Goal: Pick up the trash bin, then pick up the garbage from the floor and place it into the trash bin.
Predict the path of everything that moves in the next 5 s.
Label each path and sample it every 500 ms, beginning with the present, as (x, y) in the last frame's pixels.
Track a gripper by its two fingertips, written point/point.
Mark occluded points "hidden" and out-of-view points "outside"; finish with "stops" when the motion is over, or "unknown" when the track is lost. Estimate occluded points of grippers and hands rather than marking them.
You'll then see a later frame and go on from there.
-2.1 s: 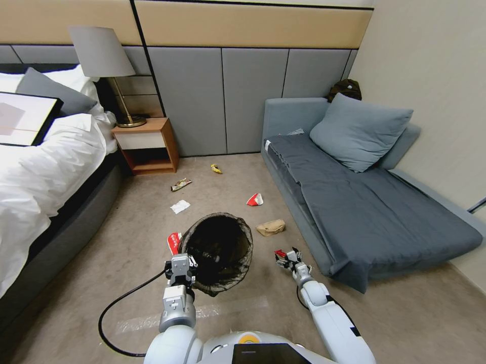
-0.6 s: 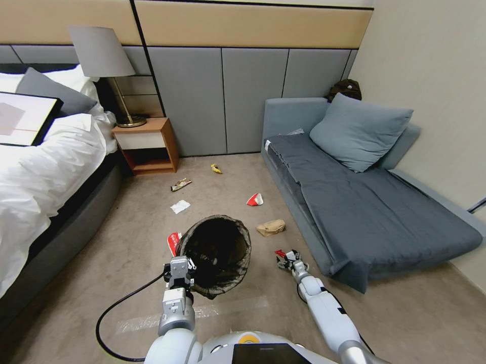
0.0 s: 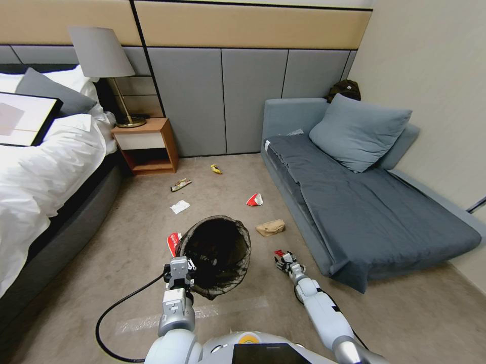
black-lined trash bin: (214, 256) (214, 256) (214, 256) (216, 257) (219, 258) (222, 258) (222, 258) stops
small red wrapper: (281, 255) (280, 254) (280, 254) (283, 252) (264, 234) (244, 226) (235, 240) (226, 254) (219, 263) stops
robot's left gripper: (183, 249)/(184, 249) (184, 249)/(184, 249) (184, 249)/(184, 249) (185, 249)/(185, 249) (189, 251)/(189, 251) (194, 251)/(194, 251) (195, 250)/(195, 250) (194, 249)/(194, 249) (195, 249)/(195, 249) (195, 248)/(195, 248) (191, 247)/(191, 247)
robot's right gripper: (287, 254)/(276, 259) (283, 255)/(278, 257) (282, 258)/(282, 258) (284, 256)/(284, 257) (265, 224)/(265, 224) (225, 244)/(225, 244) (218, 262)/(218, 262) (223, 251)/(219, 256) (233, 241)/(217, 257) (252, 223)/(229, 240) (296, 212)/(265, 219)

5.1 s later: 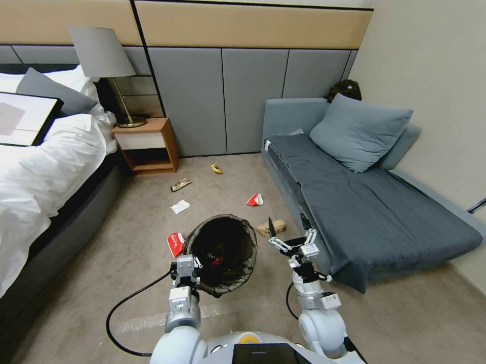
brown paper bag: (271, 227) (271, 229) (272, 231) (274, 249) (277, 266) (278, 273) stops
crushed red and white paper cup: (255, 200) (255, 201) (255, 203) (256, 215) (258, 226) (259, 231) stops
robot's right gripper: (299, 213)/(269, 219) (299, 217)/(270, 223) (297, 217)/(268, 223) (295, 217)/(266, 223) (294, 217)/(266, 224) (290, 218)/(262, 227) (296, 219)/(270, 232) (295, 233)/(278, 250) (293, 256)/(286, 277) (291, 272)/(287, 294) (286, 272)/(282, 293)

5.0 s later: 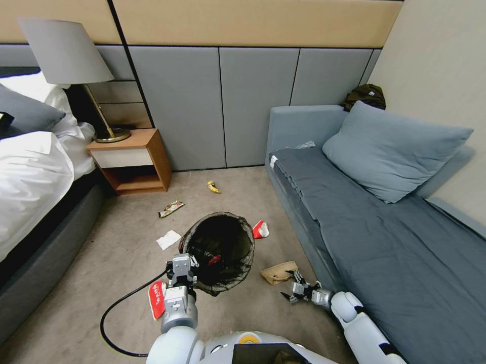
brown paper bag: (279, 272) (279, 272) (280, 272) (281, 261) (281, 250) (275, 222) (239, 226) (215, 250) (219, 250) (224, 247) (232, 244)
robot's right gripper: (286, 272)/(282, 293) (286, 265)/(281, 284) (281, 271)/(279, 279) (281, 275)/(281, 275) (281, 261)/(281, 261) (278, 215)/(278, 215) (238, 227)/(238, 227) (213, 260)/(213, 260) (220, 257)/(220, 258) (227, 248)/(219, 258) (233, 244)/(215, 267)

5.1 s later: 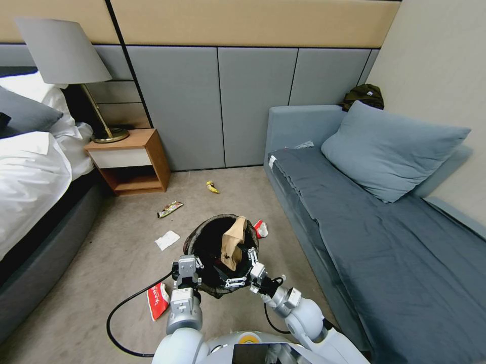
crushed red and white paper cup: (259, 231) (259, 231) (259, 231) (259, 231) (259, 231) (259, 231) (259, 231) (259, 234) (260, 239) (261, 249) (261, 258)
robot's left gripper: (191, 246)/(191, 246) (191, 246)/(191, 246) (191, 245)/(191, 245) (188, 244)/(188, 244) (186, 245)/(187, 245) (186, 246)/(186, 246) (185, 246)/(185, 246) stops
robot's right gripper: (234, 242)/(214, 267) (236, 239)/(216, 264) (245, 241)/(225, 265) (251, 243)/(233, 268) (254, 241)/(235, 267) (292, 224)/(264, 237) (300, 230)/(271, 236) (295, 229)/(267, 236) stops

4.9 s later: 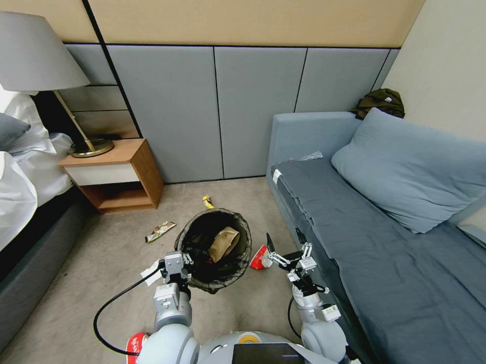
robot's right gripper: (295, 227)/(267, 235) (295, 227)/(267, 235) (295, 227)/(267, 235) (290, 225)/(264, 231) (273, 220)/(251, 226) (269, 234)/(249, 239) (271, 247)/(253, 250) (275, 253)/(257, 256) (275, 257)/(258, 260) (273, 259)/(257, 262) (268, 260)/(259, 262)

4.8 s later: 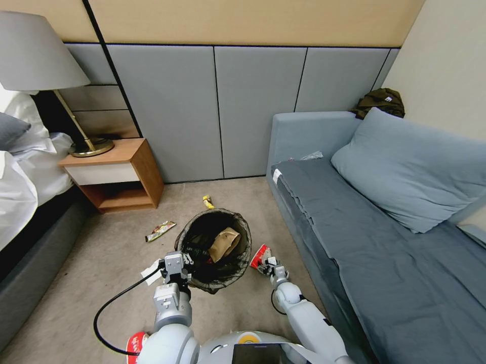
crushed red and white paper cup: (261, 258) (261, 256) (261, 248) (261, 235) (255, 226) (224, 231) (201, 237) (208, 238) (212, 236) (212, 240) (211, 245)
robot's right gripper: (271, 259)/(258, 262) (265, 261)/(261, 261) (264, 260)/(264, 261) (266, 250)/(266, 250) (259, 213)/(259, 213) (236, 202)/(236, 202) (206, 246)/(206, 246) (214, 243)/(214, 243) (219, 239)/(219, 239) (224, 237)/(215, 245) (231, 236)/(212, 254)

